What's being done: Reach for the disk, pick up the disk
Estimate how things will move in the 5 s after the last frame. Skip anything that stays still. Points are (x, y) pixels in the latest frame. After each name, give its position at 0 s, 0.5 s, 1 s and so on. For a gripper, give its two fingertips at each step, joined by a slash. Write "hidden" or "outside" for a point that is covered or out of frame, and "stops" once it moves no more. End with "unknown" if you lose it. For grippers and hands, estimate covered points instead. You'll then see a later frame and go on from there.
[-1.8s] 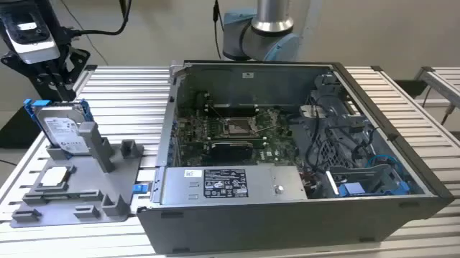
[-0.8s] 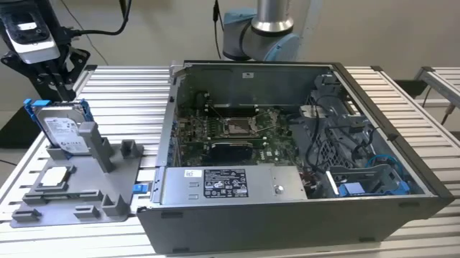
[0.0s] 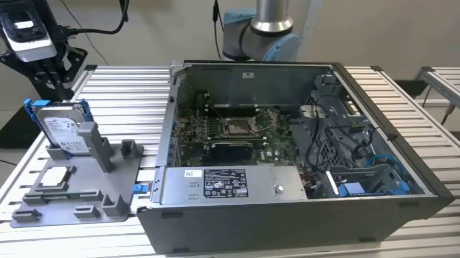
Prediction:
black robot gripper: (62, 99)/(69, 97) (58, 98)/(65, 97) (53, 97)/(60, 96) (46, 96)/(53, 95) (39, 95)/(46, 94) (32, 94)/(39, 93) (30, 94)/(37, 93) stops

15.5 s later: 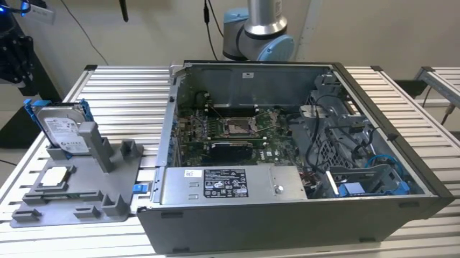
black robot gripper: (29, 96)/(31, 92) (28, 97)/(32, 91) (24, 100)/(34, 89) (22, 102)/(36, 87) (21, 103)/(37, 86) (24, 106)/(40, 90) (27, 109)/(43, 93) (30, 113)/(46, 97) (33, 116)/(49, 100) (36, 119)/(51, 103) (39, 121)/(54, 106)

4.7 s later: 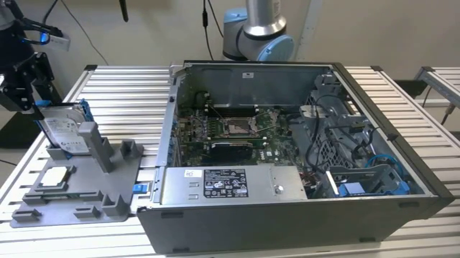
black robot gripper: (37, 120)/(52, 105) (40, 122)/(54, 107) (42, 124)/(56, 110) (44, 126)/(58, 112) (46, 129)/(60, 114) (49, 131)/(62, 116) (50, 133)/(64, 118) (51, 133)/(64, 119) (53, 131)/(62, 120) (55, 128)/(60, 123) (55, 128)/(60, 123)

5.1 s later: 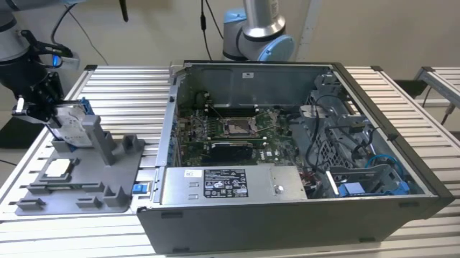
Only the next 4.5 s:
hard disk in blue caddy: (70, 125) (70, 125) (70, 125) (70, 125) (68, 125) (68, 126) (67, 126) (65, 123) (64, 120) (62, 117)
black robot gripper: (55, 128)/(60, 123) (55, 128)/(60, 123) (55, 128)/(60, 123) (55, 128)/(59, 123) (54, 129)/(58, 123) (54, 129)/(58, 124) (53, 129)/(57, 123) (51, 126)/(55, 120) (49, 123)/(54, 117) (47, 120)/(52, 114)

